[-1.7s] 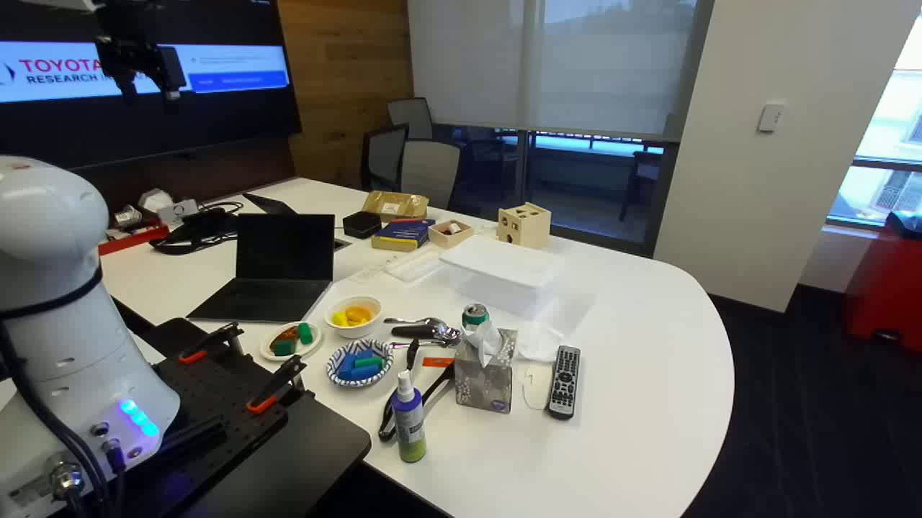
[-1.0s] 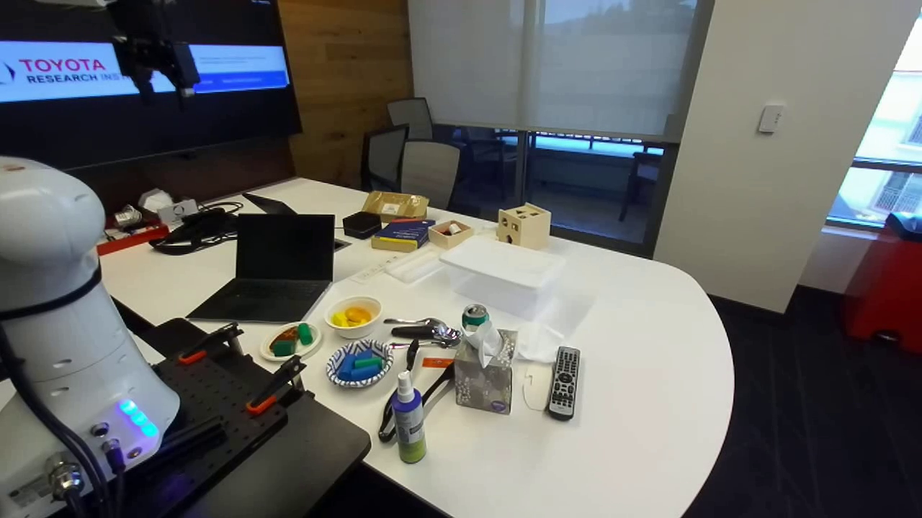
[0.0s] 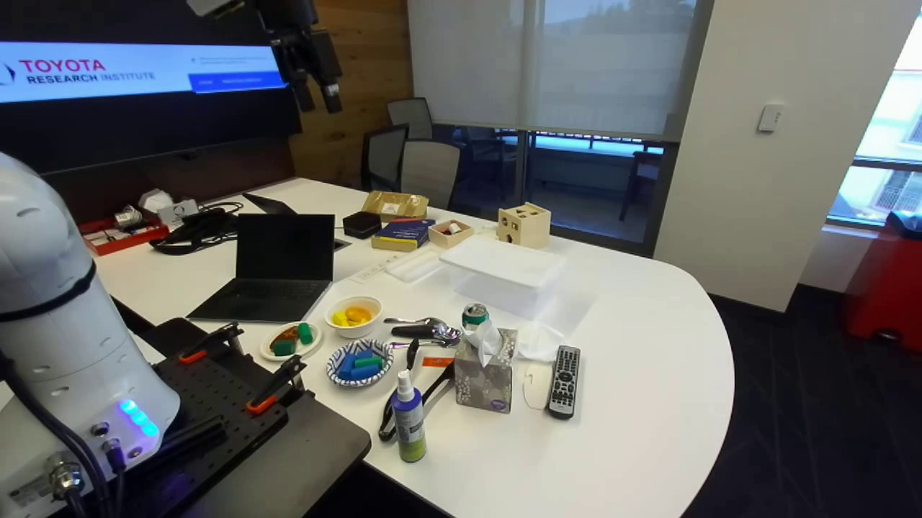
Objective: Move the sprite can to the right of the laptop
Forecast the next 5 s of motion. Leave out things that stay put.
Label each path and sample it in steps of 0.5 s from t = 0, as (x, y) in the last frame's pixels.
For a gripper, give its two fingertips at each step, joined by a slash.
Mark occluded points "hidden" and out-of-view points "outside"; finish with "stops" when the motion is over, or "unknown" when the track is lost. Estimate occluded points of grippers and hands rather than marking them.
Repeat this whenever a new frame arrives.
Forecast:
gripper: (339, 112)/(313, 111) (402, 185)/(381, 173) (434, 241)/(418, 225) (443, 271)/(429, 253) (456, 291)/(447, 269) (468, 312)/(461, 289) (470, 319)/(463, 295) stops

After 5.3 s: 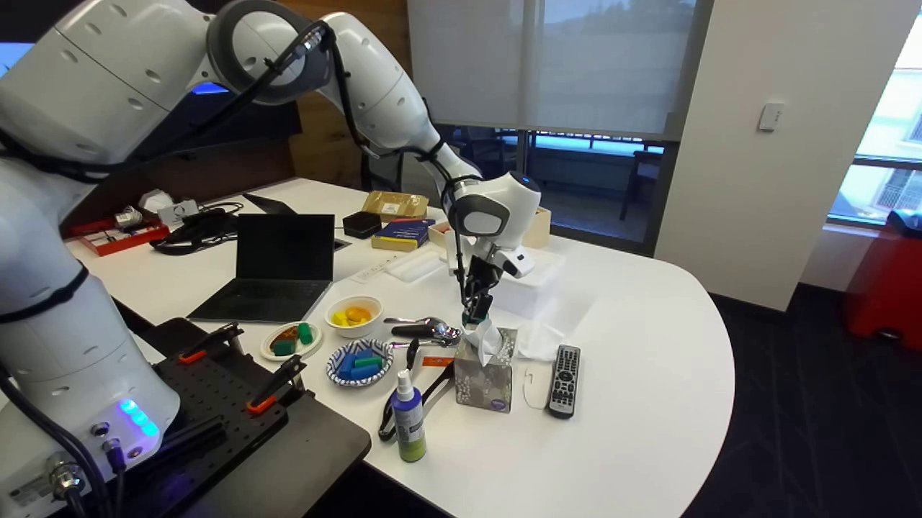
green Sprite can: (475, 325) (475, 325) (476, 325) (474, 321) (438, 286) (402, 254) (385, 264) (367, 274) (354, 282) stops
gripper: (471, 324)/(467, 298) (471, 327)/(467, 302) (472, 326)/(468, 307) (474, 323)/(471, 305) (456, 269)/(450, 253) (399, 244)/(387, 233) (366, 255)/(351, 245) (361, 274)/(343, 267) (361, 278)/(343, 271) (362, 273)/(336, 264) (366, 242)/(337, 230)

